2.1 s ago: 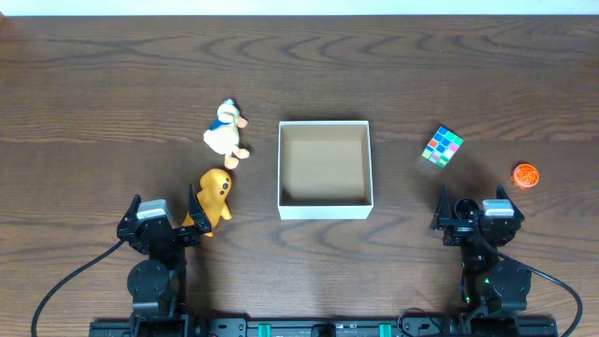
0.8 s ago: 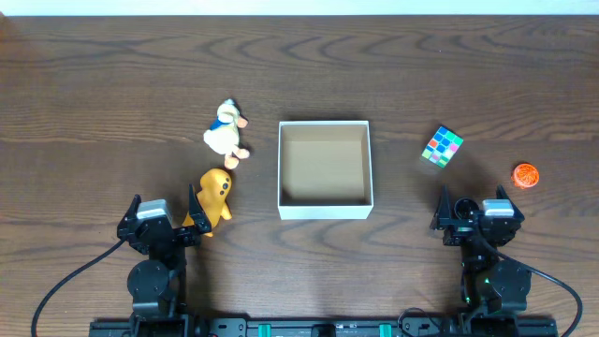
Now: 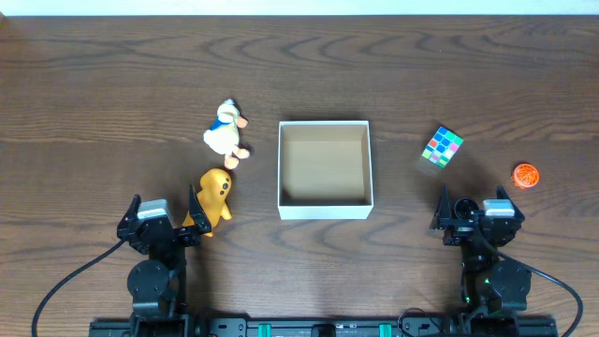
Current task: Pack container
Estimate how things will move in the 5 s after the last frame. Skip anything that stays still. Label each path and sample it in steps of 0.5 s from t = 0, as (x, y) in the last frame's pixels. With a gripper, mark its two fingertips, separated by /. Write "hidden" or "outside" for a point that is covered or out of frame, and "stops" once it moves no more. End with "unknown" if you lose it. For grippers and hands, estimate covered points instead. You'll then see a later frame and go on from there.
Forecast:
multicolored puzzle cube: (442, 147) (442, 147) (442, 147) (442, 147) (442, 147) (440, 148) (422, 124) (402, 101) (378, 124) (353, 148) (350, 151)
robot's left gripper: (140, 196)/(190, 187) (137, 189)/(185, 175) (131, 153)/(184, 141) (141, 153)/(192, 143) stops
robot's right gripper: (444, 186)/(497, 187) (447, 180)/(495, 188) (444, 144)/(494, 152) (435, 128)/(478, 144) (426, 135)/(465, 153) (429, 138)/(454, 150) (431, 139)/(453, 149) (374, 98)/(401, 99) (328, 138)/(353, 137) (338, 145)/(362, 146) (330, 145)/(370, 146)

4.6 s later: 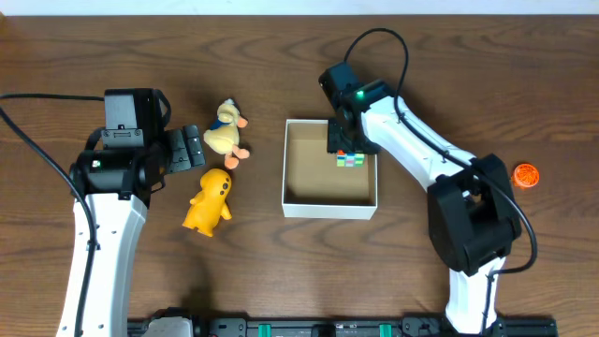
black round disc: hidden hidden (466, 209) (466, 209) (466, 209) (466, 209) (466, 209) (460, 207) (455, 205) (453, 185) (449, 155)
robot's right gripper: (338, 145)/(361, 146) (330, 144)/(370, 145) (423, 83)/(475, 100) (453, 160)/(496, 184) (437, 188)/(476, 211) (442, 193)/(482, 215) (440, 196)/(479, 219) (445, 195)/(470, 210) (448, 197)/(467, 209) (450, 203)/(469, 213) (386, 108)/(410, 109)

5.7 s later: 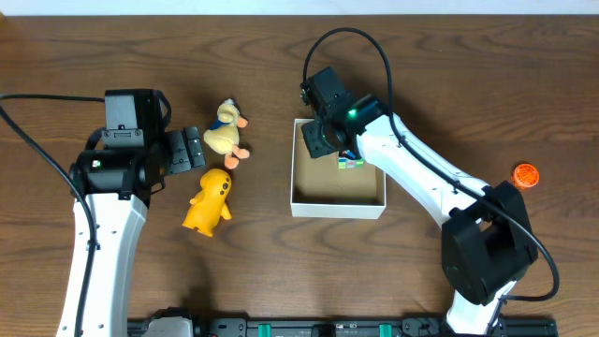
multicolored puzzle cube: (350, 151) (350, 151) (350, 151) (361, 153) (361, 153) (365, 153) stops
robot's left gripper: (141, 155)/(192, 145) (150, 155)/(199, 145) (161, 155)/(209, 147) stops
robot's right gripper: (311, 141)/(331, 134) (311, 148)/(330, 141) (315, 147)/(334, 141) (326, 146)/(347, 142) (326, 146)/(347, 142) (320, 147)/(353, 141) (323, 146)/(329, 144) (315, 141)/(318, 141) (318, 152)/(319, 151) (322, 156)/(327, 154) (422, 94)/(474, 102)

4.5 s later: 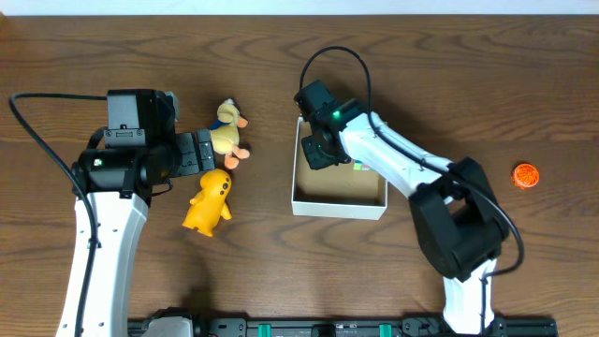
robot's right gripper: (322, 156)/(327, 154) (422, 94)/(474, 102) (536, 133)/(579, 164) (520, 151)/(559, 178) (502, 166)/(538, 192) (505, 166)/(535, 187) (511, 169)/(530, 183) (510, 167)/(529, 180) (419, 127)/(442, 130) (343, 171)/(365, 164) (350, 174)/(371, 168)

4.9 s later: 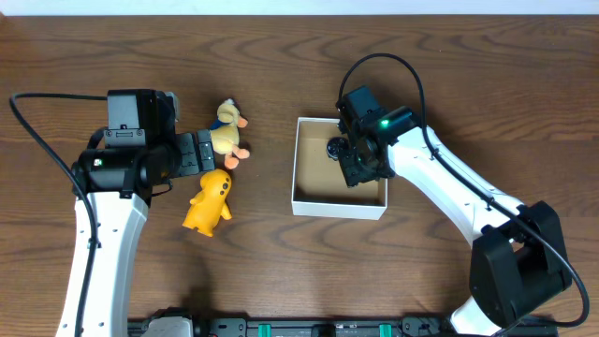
white open cardboard box: (341, 168) (341, 168) (341, 168) (345, 169) (349, 170) (352, 171) (355, 171) stops
robot's right gripper: (349, 175)/(370, 168) (351, 176)/(372, 169) (352, 176)/(372, 170) (353, 186)/(374, 179) (351, 188)/(372, 181) (350, 192)/(379, 184) (353, 184)/(376, 178) (354, 171)/(354, 171) (346, 194)/(347, 194) (360, 197)/(361, 197) (368, 182)/(371, 181)

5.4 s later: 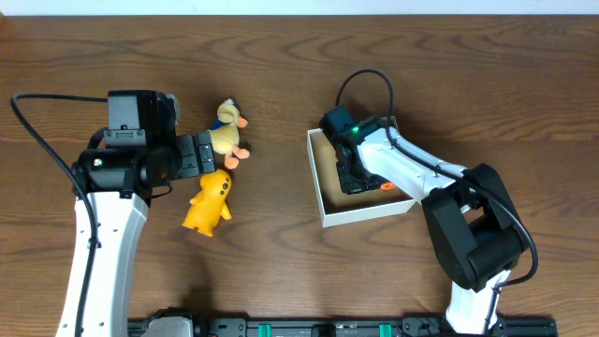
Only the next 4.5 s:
orange round disc: (386, 178) (386, 178) (386, 178) (378, 180) (368, 182) stops
white open cardboard box: (361, 171) (361, 171) (361, 171) (352, 170) (342, 169) stops
pale yellow plush duck: (226, 134) (226, 134) (226, 134) (226, 134) (226, 134) (226, 134) (226, 134) (226, 133) (224, 95) (283, 102)
robot's left gripper: (161, 157)/(210, 151) (161, 157)/(210, 151) (161, 157)/(210, 151) (161, 157)/(210, 151) (161, 156)/(210, 151) (164, 104)/(212, 109) (196, 124)/(235, 133) (211, 133)/(241, 142) (215, 105)/(223, 108) (293, 92)/(299, 101)
robot's right gripper: (365, 184)/(367, 183) (365, 160)/(369, 159) (454, 157)/(458, 158) (402, 180)/(406, 181) (393, 178)/(401, 179) (426, 147)/(459, 152) (428, 160)/(463, 165) stops

